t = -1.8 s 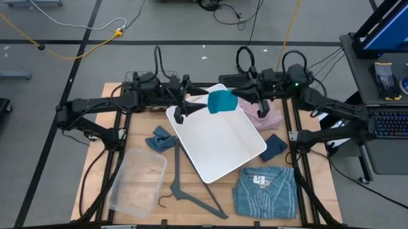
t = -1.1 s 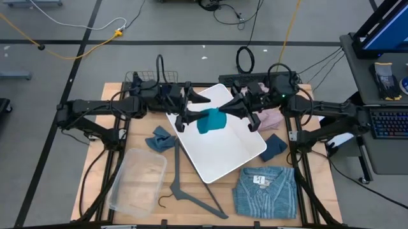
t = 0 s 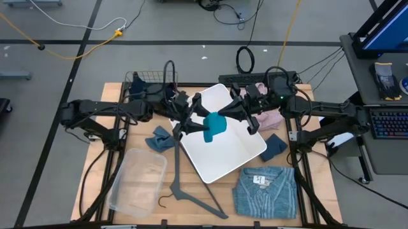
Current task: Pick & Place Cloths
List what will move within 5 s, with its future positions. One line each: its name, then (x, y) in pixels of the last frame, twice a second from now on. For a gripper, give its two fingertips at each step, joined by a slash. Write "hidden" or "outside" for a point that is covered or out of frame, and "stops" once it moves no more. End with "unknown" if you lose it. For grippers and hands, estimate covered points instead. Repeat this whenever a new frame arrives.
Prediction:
teal sock: (214, 126) (205, 132) (192, 138) (165, 145) (147, 165) (144, 174) (142, 179) (143, 179) (143, 178) (145, 177) (147, 176)
robot's left gripper: (214, 118)/(208, 129) (209, 129)/(209, 130) (193, 131)/(193, 131) (167, 136)/(167, 136) (148, 161)/(148, 161) (141, 172)/(141, 172) (145, 172)/(145, 172) (145, 175)/(145, 175) (144, 173)/(144, 173) (144, 173)/(144, 173) (145, 175)/(145, 176)
robot's right gripper: (218, 112)/(218, 112) (216, 113)/(216, 113) (227, 120)/(225, 116) (233, 122)/(230, 116) (233, 122)/(230, 116) (232, 121)/(230, 114) stops

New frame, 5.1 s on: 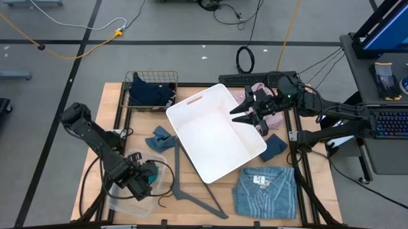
robot's left gripper: (145, 175)/(146, 176) (148, 172)/(150, 178) (150, 138)/(152, 143) (147, 118)/(151, 126) (146, 118)/(153, 126) (155, 126)/(161, 133) (157, 129)/(163, 135) (158, 132)/(163, 139) (157, 130)/(162, 138) (157, 130)/(162, 137) (159, 134)/(159, 134)
robot's right gripper: (232, 119)/(230, 113) (232, 119)/(230, 113) (232, 119)/(230, 113) (232, 120)/(230, 114) (233, 123)/(231, 117) (233, 124)/(231, 118) (236, 111)/(235, 106) (248, 95)/(250, 91) (248, 97)/(250, 92) stops

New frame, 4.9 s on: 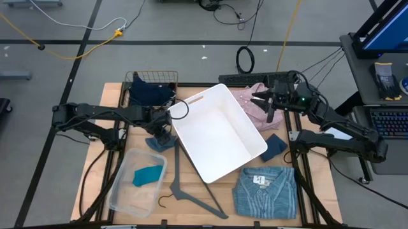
gray-blue sock: (161, 141) (160, 140) (160, 138) (156, 132) (155, 115) (158, 91) (170, 78) (178, 89) (184, 97) (193, 103) (201, 114)
robot's left gripper: (158, 133)/(160, 135) (155, 134)/(155, 134) (153, 127)/(153, 127) (146, 108)/(146, 108) (143, 92)/(143, 92) (138, 65)/(138, 65) (149, 43)/(149, 43) (159, 52)/(159, 52) (165, 64)/(165, 64) (176, 69)/(176, 69) (182, 69)/(182, 69)
robot's right gripper: (250, 99)/(252, 94) (250, 99)/(252, 94) (251, 97)/(252, 92) (251, 97)/(252, 92) (250, 96)/(251, 91) (242, 102)/(242, 97) (231, 102)/(230, 96) (222, 107)/(217, 95) (213, 110)/(205, 96) (212, 119)/(200, 105) (205, 120)/(199, 112)

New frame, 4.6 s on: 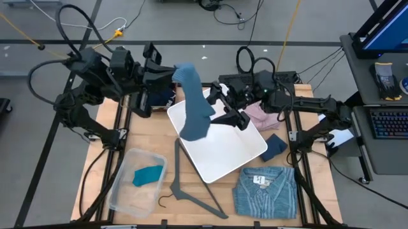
gray-blue sock: (194, 105) (203, 116) (211, 127) (217, 135) (216, 131) (214, 128) (213, 126) (212, 124) (211, 122) (201, 121) (171, 134)
robot's left gripper: (177, 70)/(177, 70) (183, 70)/(183, 70) (186, 81)/(186, 81) (171, 76)/(172, 78) (188, 92)/(189, 95) (198, 97)/(199, 114) (193, 98)/(195, 117) (196, 105)/(197, 125) (208, 102)/(210, 118) (204, 116)/(204, 117) (165, 138)/(165, 138)
robot's right gripper: (212, 121)/(200, 106) (204, 120)/(198, 112) (206, 122)/(206, 122) (222, 127)/(222, 127) (213, 117)/(213, 117) (211, 115)/(211, 115) (211, 115)/(211, 115) (210, 111)/(210, 111) (210, 112)/(210, 112) (211, 122)/(209, 119) (219, 137)/(215, 131)

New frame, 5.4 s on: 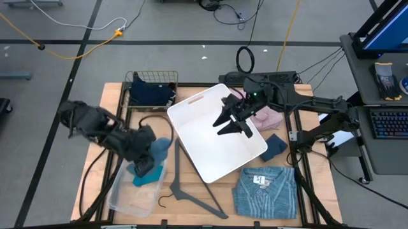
gray-blue sock: (152, 155) (129, 185) (139, 182) (142, 181) (144, 181) stops
robot's left gripper: (153, 160)/(153, 160) (137, 179)/(137, 179) (145, 178)/(145, 179) (147, 176)/(149, 177) (147, 177)/(153, 183) (151, 164)/(157, 167) (155, 158)/(159, 160) (165, 142)/(168, 146) (163, 135)/(165, 140) (161, 131)/(162, 137) (161, 132)/(162, 137)
robot's right gripper: (218, 133)/(214, 126) (216, 131)/(212, 124) (217, 135)/(213, 129) (217, 136)/(213, 129) (233, 128)/(229, 122) (267, 123)/(267, 118) (278, 130)/(280, 126) (282, 142)/(285, 138) (278, 144)/(281, 141) (272, 143)/(279, 138) (271, 146)/(279, 141)

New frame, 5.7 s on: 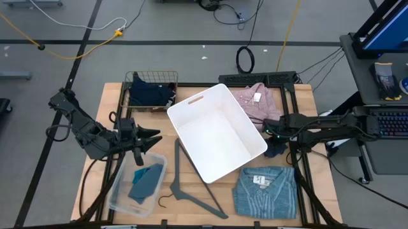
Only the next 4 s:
navy sock: (274, 146) (275, 140) (276, 125) (278, 95) (261, 86) (232, 105) (213, 119) (204, 128) (202, 133)
robot's left gripper: (161, 132)/(162, 137) (161, 132)/(162, 137) (162, 133)/(163, 139) (162, 134)/(163, 140) (163, 131)/(164, 137) (171, 125)/(171, 131) (180, 119)/(182, 129) (185, 106)/(191, 122) (194, 104)/(199, 121)
robot's right gripper: (276, 145)/(277, 144) (274, 139)/(274, 139) (280, 122)/(280, 122) (285, 92)/(285, 92) (273, 73)/(273, 73) (240, 95)/(240, 95) (215, 109)/(215, 109) (205, 118)/(205, 118) (204, 119)/(204, 119)

